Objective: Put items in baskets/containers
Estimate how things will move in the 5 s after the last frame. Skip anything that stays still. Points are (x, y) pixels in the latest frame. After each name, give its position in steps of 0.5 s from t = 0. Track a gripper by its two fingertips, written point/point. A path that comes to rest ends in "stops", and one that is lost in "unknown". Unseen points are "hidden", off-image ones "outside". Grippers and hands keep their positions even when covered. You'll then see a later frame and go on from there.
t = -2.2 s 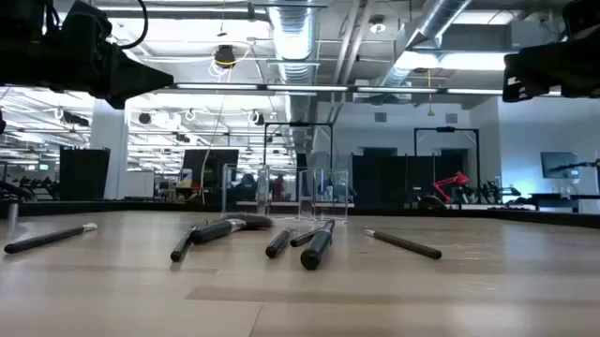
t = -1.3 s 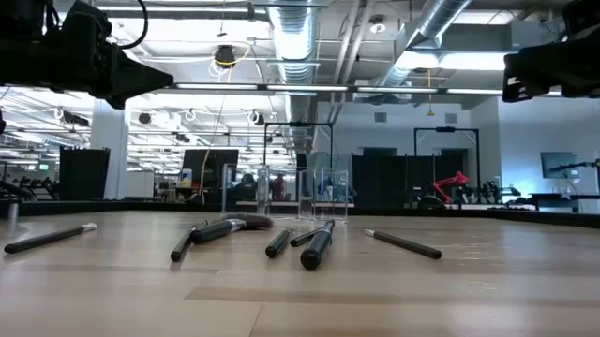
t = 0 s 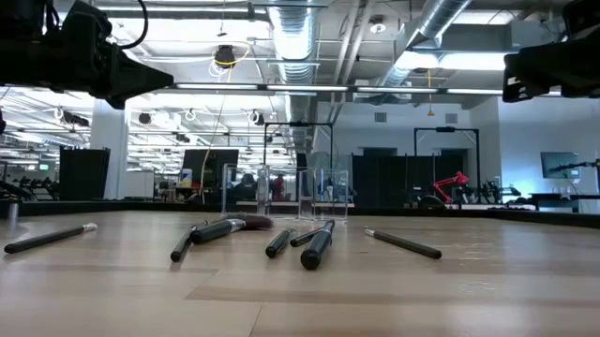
thin black brush with white tip: (51, 238) (51, 238) (51, 238) (51, 238) (51, 238) (51, 238) (51, 238) (51, 238) (51, 238) (55, 238) (81, 237)
robot's left gripper: (172, 82)/(172, 82) (172, 82)/(172, 82) (172, 82)/(172, 82) (172, 82)/(172, 82) (173, 74)/(173, 74) (170, 50)/(170, 50) (174, 58)/(174, 58) (146, 157)/(139, 155) (99, 186)/(53, 175) (104, 229)/(59, 224) (101, 250)/(76, 247)
robot's right gripper: (519, 57)/(506, 61) (519, 57)/(506, 61) (519, 57)/(506, 61) (519, 57)/(506, 61) (519, 57)/(506, 62) (519, 57)/(506, 61) (519, 57)/(506, 61) (519, 57)/(506, 62) (519, 57)/(506, 62) (519, 57)/(506, 61) (518, 28)/(505, 35)

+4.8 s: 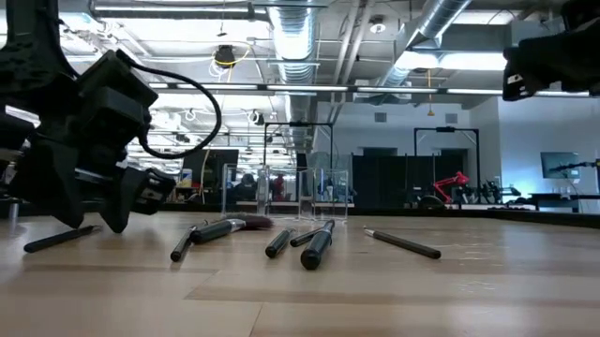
thin black brush with white tip: (63, 238) (118, 234) (141, 232) (165, 225) (172, 201) (184, 204) (189, 182) (186, 186) (183, 186) (184, 186) (225, 177)
slim black brush with silver ferrule: (185, 243) (185, 243) (198, 242) (231, 239) (215, 241) stops
small black eyeshadow brush: (200, 230) (200, 230) (204, 230) (213, 228) (201, 228) (208, 228) stops
robot's left gripper: (108, 247)/(70, 243) (104, 250)/(92, 249) (120, 239)/(119, 239) (156, 220)/(154, 219) (159, 203)/(157, 202) (168, 205)/(167, 205) (178, 179)/(176, 179) (171, 186)/(169, 186) (166, 185)/(164, 185) (164, 187)/(162, 187) (198, 131)/(189, 128)
robot's right gripper: (518, 46)/(505, 52) (498, 15)/(490, 23) (436, 26)/(431, 36) (285, 91)/(290, 104) (190, 169)/(203, 176) (176, 205)/(192, 214) (177, 204)/(191, 211) (178, 202)/(184, 206) (170, 195)/(176, 199) (173, 197)/(174, 197) (194, 211)/(196, 212)

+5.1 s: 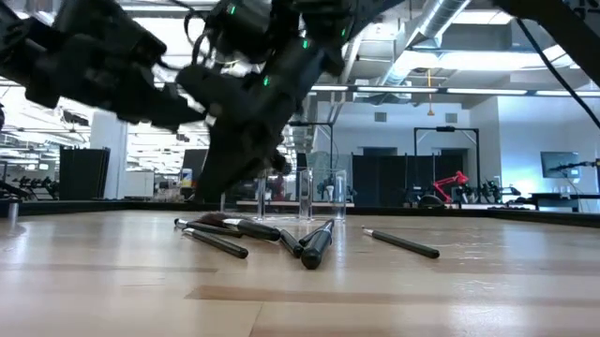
thin black brush with white tip: (234, 175) (331, 78) (331, 107) (313, 149) (316, 180) stops
robot's left gripper: (205, 116)/(198, 113) (209, 101)/(204, 98) (209, 102)/(204, 100) (209, 102)/(204, 100) (208, 105)/(202, 104) (207, 107)/(201, 104) (198, 103)/(189, 97) (164, 153)/(149, 147) (166, 168)/(151, 165) (163, 166)/(148, 162) (174, 196)/(158, 194)
robot's right gripper: (204, 192)/(205, 193) (328, 64)/(328, 64) (313, 110)/(314, 110) (297, 142)/(298, 143) (296, 143)/(298, 145) (293, 77)/(294, 81) (302, 20)/(303, 25) (240, 66)/(246, 82) (234, 83)/(243, 102) stops

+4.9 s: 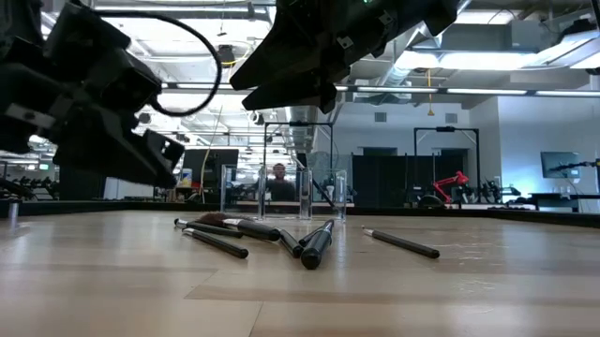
slim black brush with silver ferrule: (214, 242) (214, 242) (228, 239) (227, 217) (216, 148) (217, 163) (221, 154) (250, 98) (279, 41) (287, 52) (281, 107)
large fluffy powder brush: (238, 227) (238, 227) (242, 226) (255, 225) stops
medium black makeup brush: (290, 242) (290, 242) (303, 240) (350, 233) stops
slender black makeup brush: (314, 235) (314, 235) (314, 235) hidden (459, 233) stops
thick angled blush brush: (319, 244) (319, 244) (351, 243) (476, 240) stops
thin black fine-tipped brush: (402, 243) (402, 243) (402, 243) hidden (507, 232) (537, 231) (555, 231) (558, 231) stops
robot's left gripper: (172, 186)/(156, 183) (199, 212)/(183, 213) (194, 254)/(185, 256) (184, 218)/(183, 218) (182, 150)/(181, 150) (181, 164)/(180, 164) (179, 165)/(177, 165) (194, 161)/(188, 161) (215, 82)/(210, 79) (214, 97)/(210, 96) (213, 107)/(208, 108)
robot's right gripper: (235, 86)/(244, 104) (239, 92)/(248, 110) (239, 92)/(247, 110) (232, 132)/(244, 147) (203, 123)/(219, 141) (173, 169)/(191, 183) (180, 168)/(186, 174) (198, 177)/(198, 177) (264, 80)/(264, 80) (259, 97)/(259, 97) (255, 142)/(257, 142)

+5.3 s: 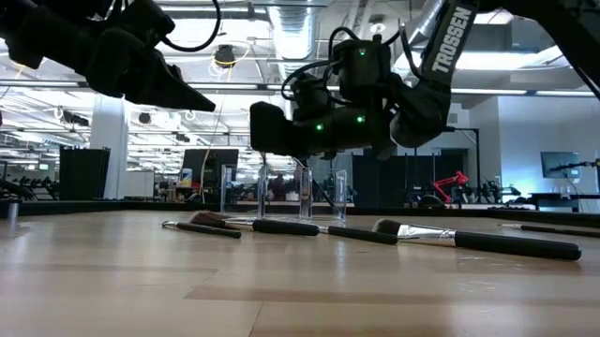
slim black brush with silver ferrule: (277, 140) (280, 185) stops
small black eyeshadow brush: (202, 228) (202, 228) (201, 228) (207, 227) (203, 209) (196, 192) (197, 195) (201, 195) (203, 194) (204, 194) (278, 88)
robot's left gripper: (213, 108)/(208, 108) (181, 152)/(162, 152) (183, 224)/(163, 227) (181, 242)/(180, 242) (176, 215)/(174, 215) (176, 195)/(175, 195) (181, 196)/(180, 196) (183, 193)/(182, 193) (184, 194)/(183, 194) (194, 185)/(184, 187) (199, 117)/(191, 115)
robot's right gripper: (254, 143)/(258, 144) (236, 54)/(242, 62) outside/(257, 8) (248, 15)/(253, 27) (197, 118)/(211, 136) (167, 185)/(182, 193) (180, 191)/(189, 196) (184, 195)/(193, 200) (194, 202)/(195, 203) (206, 199)/(208, 199) (284, 96)/(284, 96)

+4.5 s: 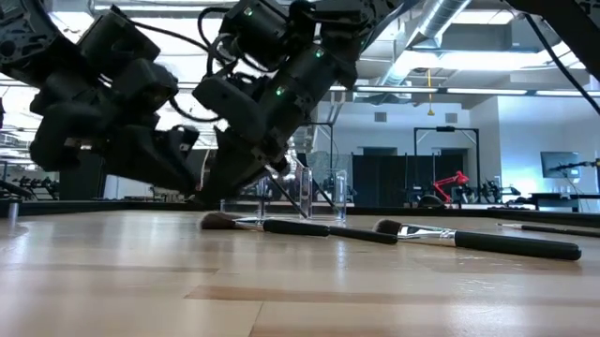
small black eyeshadow brush: (204, 194) (278, 88) (258, 90) (230, 138) (234, 178) (236, 182) stops
robot's left gripper: (194, 185)/(184, 187) (199, 117)/(191, 115) (192, 130)/(183, 128) (191, 132)/(183, 131) (191, 132)/(183, 131) (191, 133)/(183, 131) (191, 132)/(183, 131) (193, 127)/(185, 126) (198, 115)/(190, 113) (204, 110)/(198, 106) (206, 108)/(200, 105)
robot's right gripper: (206, 199)/(208, 199) (284, 96)/(284, 96) (245, 94)/(246, 94) (220, 135)/(222, 136) (210, 139)/(214, 142) (216, 86)/(224, 92) (423, 127)/(434, 130) (505, 162)/(521, 160) (517, 236)/(530, 236) (514, 238)/(520, 238) (497, 233)/(502, 232)

